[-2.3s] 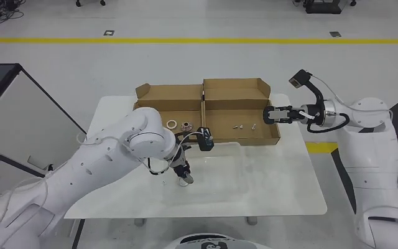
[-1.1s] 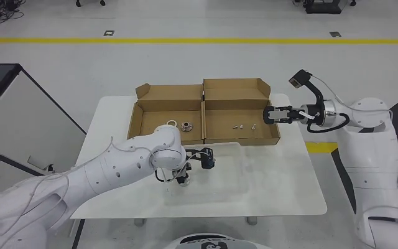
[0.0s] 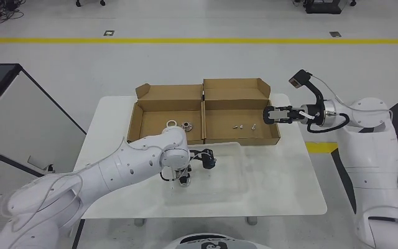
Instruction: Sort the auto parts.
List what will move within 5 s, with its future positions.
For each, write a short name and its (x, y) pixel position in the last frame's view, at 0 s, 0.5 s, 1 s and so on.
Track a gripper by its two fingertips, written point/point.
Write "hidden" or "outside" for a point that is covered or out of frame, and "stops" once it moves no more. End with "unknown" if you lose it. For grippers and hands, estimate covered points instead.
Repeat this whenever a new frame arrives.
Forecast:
silver metal ring: (185, 182) (186, 182) (186, 182) (186, 182) (191, 170) (194, 162) (199, 151) (202, 129) (179, 120) (164, 118) (173, 112)
robot's left gripper: (184, 170)/(185, 184) (184, 169)/(186, 182) (184, 169)/(185, 182) (184, 174)/(185, 182) (190, 166)/(190, 167) (194, 157)/(194, 157) (199, 145)/(199, 146) (206, 125)/(206, 125) (193, 109)/(192, 110) (171, 108)/(171, 109) (188, 105)/(188, 106)

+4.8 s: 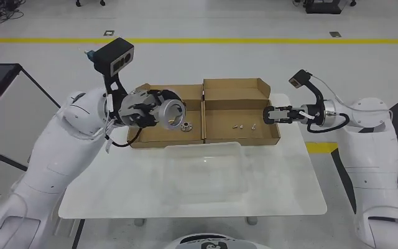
silver metal ring: (172, 115) (174, 107) (146, 91) (109, 71) (124, 80) (143, 90) (158, 96) (123, 80) (114, 76) (142, 79) (178, 83)
robot's left gripper: (184, 105)/(184, 106) (184, 100)/(184, 100) (168, 87)/(167, 87) (100, 49)/(99, 49) (164, 85)/(164, 85) (112, 62)/(111, 62) (165, 88)/(164, 89) (143, 76)/(142, 76) (132, 71)/(132, 71) (166, 78)/(165, 78) (187, 76)/(187, 76)

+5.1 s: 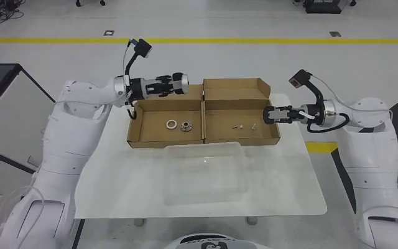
silver metal ring: (185, 83) (175, 111) (166, 103) (162, 110) (158, 117) (156, 124) (158, 126) (160, 128) stops
robot's left gripper: (188, 83)/(188, 83) (172, 109)/(172, 109) (163, 100)/(164, 100) (156, 106)/(156, 106) (153, 115)/(153, 115) (153, 121)/(153, 121) (153, 122)/(156, 125) (149, 107)/(168, 126) (170, 87)/(186, 105) (177, 82)/(189, 98) (166, 97)/(179, 121)

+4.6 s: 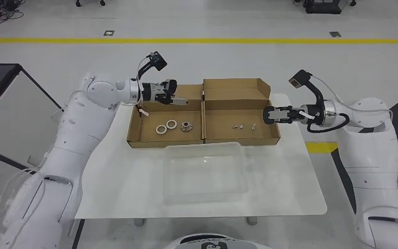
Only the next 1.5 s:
robot's left gripper: (174, 86)/(186, 103) (164, 97)/(176, 122) (162, 100)/(173, 124) (162, 100)/(173, 124)

